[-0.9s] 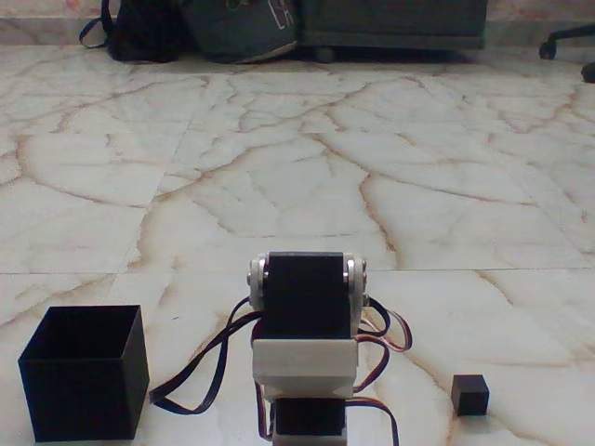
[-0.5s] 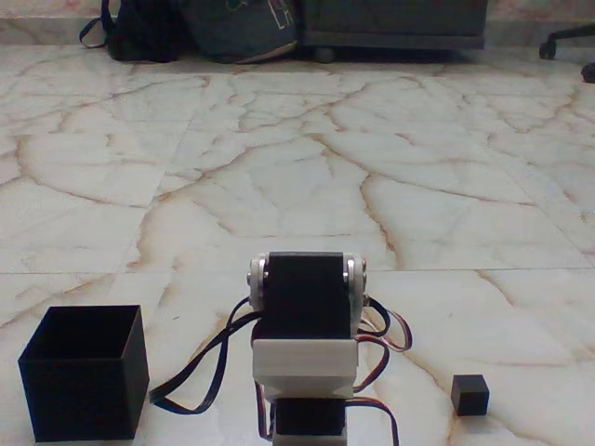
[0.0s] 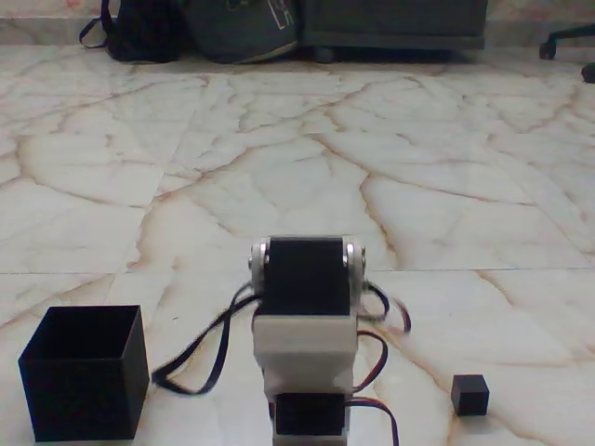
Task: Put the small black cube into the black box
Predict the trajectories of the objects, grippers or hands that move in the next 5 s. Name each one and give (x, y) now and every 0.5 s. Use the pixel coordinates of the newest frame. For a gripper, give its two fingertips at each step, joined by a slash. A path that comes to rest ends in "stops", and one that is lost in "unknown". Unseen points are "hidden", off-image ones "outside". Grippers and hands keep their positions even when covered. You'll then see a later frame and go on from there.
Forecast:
small black cube: (470, 395) (470, 395) (470, 395) (470, 395) (477, 395) (443, 348) hidden (205, 292) (111, 295) hidden hidden
gripper: (313, 442)/outside (369, 366)/(370, 373) (456, 367)/(459, 375) (488, 379)/(490, 388) (483, 407)/(485, 413) (439, 364)/(439, 367) (323, 310)/(324, 313) (206, 306)/(206, 310) (111, 298)/(111, 302) (88, 316)/(87, 324) (147, 295)/(146, 303)

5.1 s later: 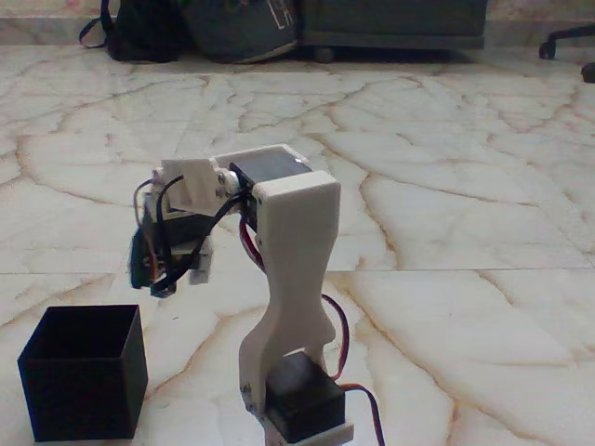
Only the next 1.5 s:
gripper: (179, 295)/(178, 304) (312, 358)/(313, 366) (317, 433)/(318, 443) outside

